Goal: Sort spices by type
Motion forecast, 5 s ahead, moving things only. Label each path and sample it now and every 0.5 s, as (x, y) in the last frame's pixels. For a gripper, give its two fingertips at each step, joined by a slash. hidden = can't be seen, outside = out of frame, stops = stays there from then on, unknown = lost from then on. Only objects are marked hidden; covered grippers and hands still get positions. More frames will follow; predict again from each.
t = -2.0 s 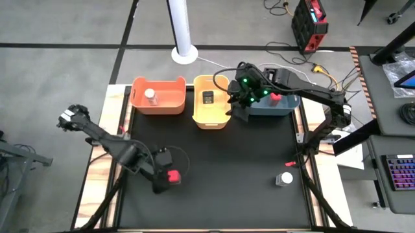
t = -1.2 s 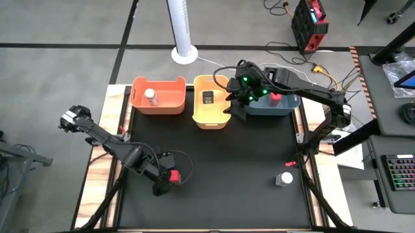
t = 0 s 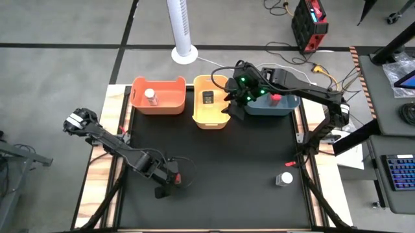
red-lidded spice jar: (174, 177) (177, 179) (182, 153) (194, 134) (206, 115) (214, 102) (218, 99) (223, 95) (230, 90) (237, 84) (234, 87)
robot's left gripper: (168, 169)/(170, 185) (171, 172)/(172, 181) (175, 147)/(176, 157) (196, 106)/(198, 116) (209, 102)/(209, 112) (213, 98)/(212, 108) (212, 95)/(213, 108) (207, 85)/(208, 98) (222, 77)/(221, 88) (231, 75)/(229, 86) (236, 80)/(234, 91)
robot's right gripper: (222, 112)/(224, 101) (222, 112)/(225, 101) (226, 110)/(227, 98) (221, 113)/(221, 100) (219, 114)/(218, 102) (218, 111)/(218, 98) (217, 106)/(218, 99) (229, 97)/(230, 91) (234, 91)/(236, 84) stops

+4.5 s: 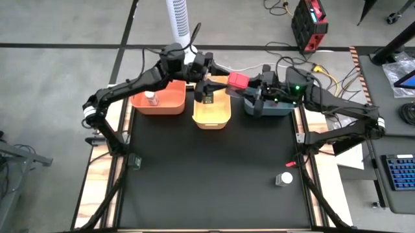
red-lidded spice jar: (237, 84) (234, 87) (231, 91) (228, 94) (229, 95) (233, 96) (251, 85) (264, 85) (267, 94) (268, 98) (266, 99)
robot's left gripper: (231, 75)/(229, 86) (236, 80)/(234, 91) (236, 83)/(234, 89) (228, 90)/(227, 95) (231, 93)/(230, 98) (231, 92)/(229, 102) (224, 79)/(224, 89) (216, 64)/(218, 74) (202, 50)/(206, 61) (198, 55)/(202, 67) (198, 55)/(201, 66)
robot's right gripper: (236, 90)/(238, 83) (235, 90)/(237, 83) (235, 92)/(237, 85) (244, 98)/(249, 86) (233, 103)/(238, 88) (232, 101)/(234, 93) (249, 87)/(255, 82) (259, 87)/(267, 87) (264, 96)/(271, 96) (267, 96)/(274, 95) (264, 94)/(271, 93)

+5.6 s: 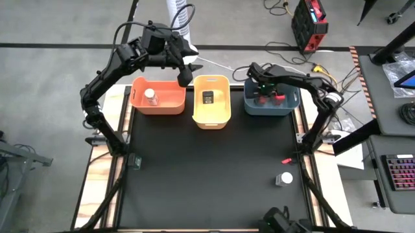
robot's left gripper: (198, 55)/(202, 66) (198, 55)/(202, 66) (196, 58)/(200, 69) (178, 89)/(182, 98) (174, 113)/(178, 120) (149, 141)/(159, 145) (131, 151)/(141, 154) (128, 155)/(138, 158) (126, 155)/(136, 158) (128, 156)/(138, 159) (139, 158)/(149, 160)
robot's right gripper: (258, 97)/(265, 96) (257, 95)/(265, 94) (257, 83)/(267, 82) (253, 91)/(259, 87) (253, 93)/(259, 89) (252, 90)/(256, 86) (248, 84)/(251, 81) stops

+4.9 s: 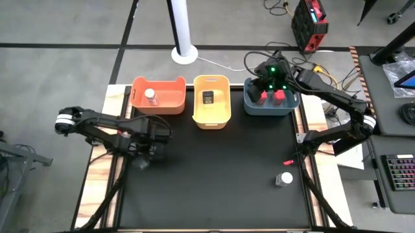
black-lidded spice jar: (141, 162) (143, 164) (144, 164) (145, 164) (147, 164) (166, 142) (186, 119) (206, 96) hidden hidden hidden
robot's left gripper: (136, 157)/(146, 160) (142, 160)/(150, 165) (139, 157)/(143, 165) (140, 157)/(142, 167) (141, 158)/(143, 167) (145, 162)/(146, 166) (175, 120)/(176, 125) (192, 97)/(192, 102) (207, 99)/(207, 104) (205, 106)/(205, 110) (203, 111)/(203, 114)
robot's right gripper: (248, 85)/(250, 83) (247, 85)/(250, 82) (248, 85)/(250, 83) (247, 86)/(250, 83) (247, 86)/(251, 82) (247, 86)/(250, 82) (247, 86)/(251, 82) (259, 90)/(261, 89) (264, 88)/(264, 88) stops

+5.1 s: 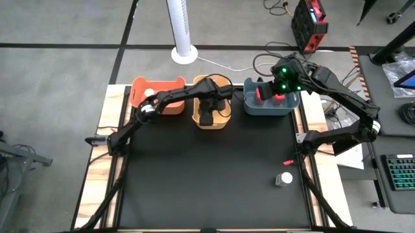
robot's left gripper: (205, 110)/(205, 114) (206, 111)/(207, 116) (209, 108)/(209, 115) (210, 103)/(210, 111) (212, 93)/(213, 100) (198, 91)/(199, 97) (196, 83)/(198, 88) (195, 77)/(198, 83) stops
robot's right gripper: (263, 90)/(263, 90) (263, 90)/(263, 90) (263, 90)/(263, 90) (263, 90)/(263, 90) (266, 95)/(266, 94) (269, 105)/(269, 105) (277, 138)/(277, 138) (297, 168)/(297, 168) (292, 172)/(292, 172) (293, 182)/(299, 181) (281, 178)/(298, 177)

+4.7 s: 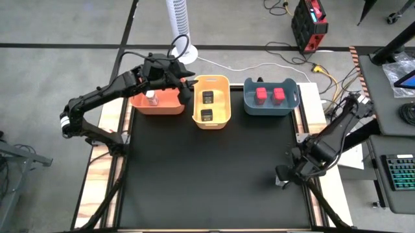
white-capped spice bottle: (284, 179) (284, 179) (284, 179) (280, 172) (257, 136) (235, 114) (212, 102) (210, 97) (209, 96) (208, 86) (204, 69)
robot's left gripper: (195, 74)/(197, 80) (195, 73)/(198, 79) (196, 72)/(199, 78) (196, 72)/(199, 78) (204, 87)/(205, 93) (216, 91)/(217, 103) (212, 95)/(213, 107) (208, 92)/(210, 105) (210, 95)/(211, 103) (209, 87)/(209, 95) (208, 70)/(207, 80)
robot's right gripper: (288, 180)/(300, 179) (280, 179)/(297, 177) (279, 178)/(290, 178) (280, 176)/(288, 176) (264, 142)/(271, 143) (238, 102)/(244, 101) (219, 101)/(224, 99) (215, 95)/(220, 92) (212, 94)/(218, 90) (221, 86)/(225, 75) (215, 86)/(217, 71)

